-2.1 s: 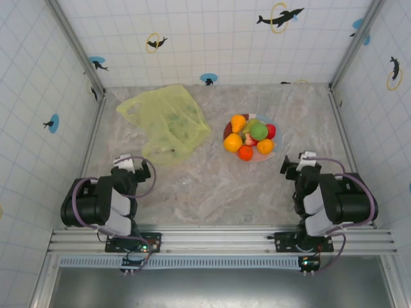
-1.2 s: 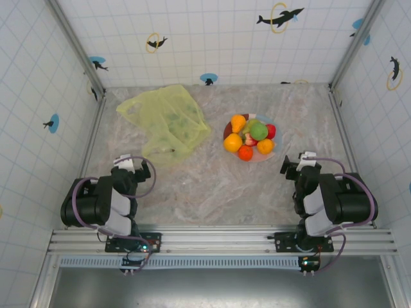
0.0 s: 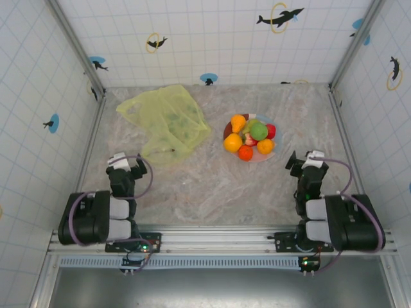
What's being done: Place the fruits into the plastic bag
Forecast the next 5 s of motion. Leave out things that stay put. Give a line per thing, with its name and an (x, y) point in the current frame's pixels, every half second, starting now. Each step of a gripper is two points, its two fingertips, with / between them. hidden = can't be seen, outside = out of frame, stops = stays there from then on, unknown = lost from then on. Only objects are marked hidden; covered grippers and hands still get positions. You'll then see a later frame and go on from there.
yellow-green plastic bag: (168, 123) (168, 123) (169, 123) (172, 121) (182, 119) (182, 119) (179, 125) (176, 131) (175, 141) (175, 151) (175, 147)
robot's left gripper: (117, 161)/(138, 155) (112, 153)/(128, 140) (133, 151)/(148, 139) (167, 157)/(179, 151) (178, 151)/(197, 152) (136, 142)/(157, 134) (132, 145)/(153, 137) (138, 126)/(162, 126) (164, 135)/(182, 149) (168, 140)/(179, 151) (162, 129)/(162, 129)
robot's right gripper: (295, 151)/(318, 158) (305, 135)/(326, 146) (255, 129)/(278, 128) (244, 137)/(267, 134) (230, 147)/(252, 141) (188, 159)/(203, 142) (195, 145)/(197, 142) (198, 139)/(198, 139) (204, 145)/(204, 145) (206, 141)/(206, 141) (200, 113)/(208, 110)

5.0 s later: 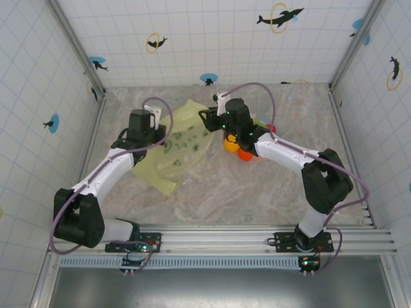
yellow-green plastic bag: (175, 146) (182, 140) (182, 141) (185, 137) (184, 132) (181, 132) (182, 136) (184, 140) (184, 140) stops
robot's left gripper: (160, 127)/(160, 127) (164, 127)/(164, 127) (163, 129)/(163, 129) (167, 128)/(167, 128) (156, 123)/(156, 123) (153, 119)/(153, 119) (165, 130)/(165, 130) (172, 132)/(172, 132) (172, 131)/(172, 131) (172, 130)/(172, 130) (173, 135)/(173, 135)
robot's right gripper: (200, 112)/(209, 110) (207, 145)/(226, 139) (220, 147)/(239, 141) (207, 149)/(224, 145) (217, 141)/(218, 141) (211, 146)/(215, 146) (211, 145)/(225, 142) (253, 136)/(277, 136) (250, 129)/(272, 127) (251, 131)/(267, 129) (250, 122)/(265, 121)

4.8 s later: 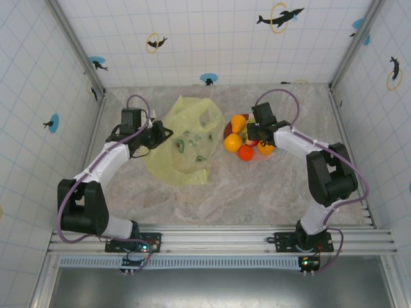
round green fruit: hidden (231, 142) (202, 151) (186, 150) (175, 156) (165, 160) stops
robot's left gripper: (172, 132)/(172, 132) (173, 136)/(173, 136) (176, 136)/(176, 136) (182, 138)/(182, 138) stops
robot's right gripper: (251, 130)/(266, 128) (223, 144)/(237, 139) (194, 154)/(206, 145) (175, 153)/(188, 146) (167, 152)/(181, 146) (185, 148)/(201, 140) (206, 148)/(223, 138) (252, 143)/(274, 141) (257, 146)/(278, 144) (257, 147)/(276, 143) (259, 146)/(274, 143)

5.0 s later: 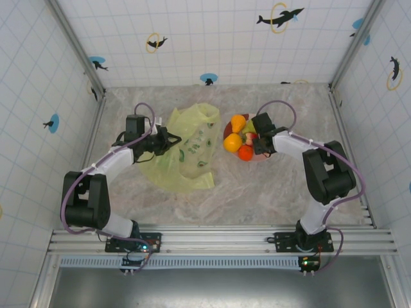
small orange: hidden hidden (207, 148) (194, 148) (190, 142) (189, 141) (188, 141) (186, 141) (182, 143) stops
robot's right gripper: (259, 146)/(274, 143) (253, 135)/(267, 132) (202, 151)/(213, 144) (187, 150)/(198, 145) (182, 144)/(193, 141) (181, 140)/(193, 138) (182, 138)/(194, 137) (172, 140)/(188, 138) (181, 141)/(200, 136) (205, 148)/(224, 140) (239, 152)/(261, 149)

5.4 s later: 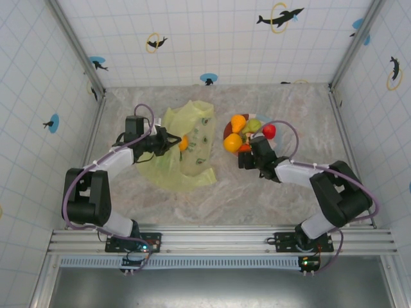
small orange: (180, 143) (180, 143) (180, 143) (181, 143) (182, 143) (189, 145) stops
red-orange tangerine: (245, 153) (246, 151) (244, 150) (225, 149) (196, 155) (191, 162) (184, 167) (177, 172) (170, 177) stops
robot's left gripper: (181, 139)/(181, 139) (181, 140)/(181, 140) (181, 140)/(181, 140) (181, 140)/(181, 140) (187, 140)/(187, 140) (190, 137)/(190, 137) (190, 138)/(190, 138) (189, 137)/(189, 137) (188, 136)/(188, 136) (187, 137)/(187, 137) (184, 138)/(184, 138)
robot's right gripper: (239, 156)/(259, 154) (238, 155)/(253, 153) (244, 150)/(256, 149) (218, 151)/(228, 146) (189, 165)/(196, 158) (182, 160)/(189, 154) (177, 152)/(186, 148) (177, 169)/(185, 164) (166, 171)/(176, 164) (182, 164)/(195, 157) (208, 153)/(224, 146)

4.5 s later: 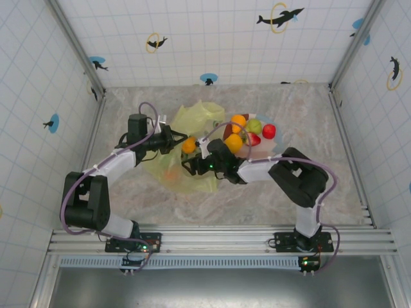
large yellow-orange fruit: (232, 142) (232, 142) (232, 142) hidden hidden (220, 150) (203, 148) (193, 143) (190, 136) (191, 131) (190, 128)
robot's right gripper: (182, 163)/(195, 157) (209, 152)/(225, 146) (223, 143)/(244, 135) (222, 146)/(240, 136) (225, 147)/(239, 137) (220, 154)/(234, 146) (194, 154)/(207, 144) (180, 149)/(193, 141) (179, 138)/(193, 133) (179, 130)/(193, 126) (178, 125)/(191, 124)

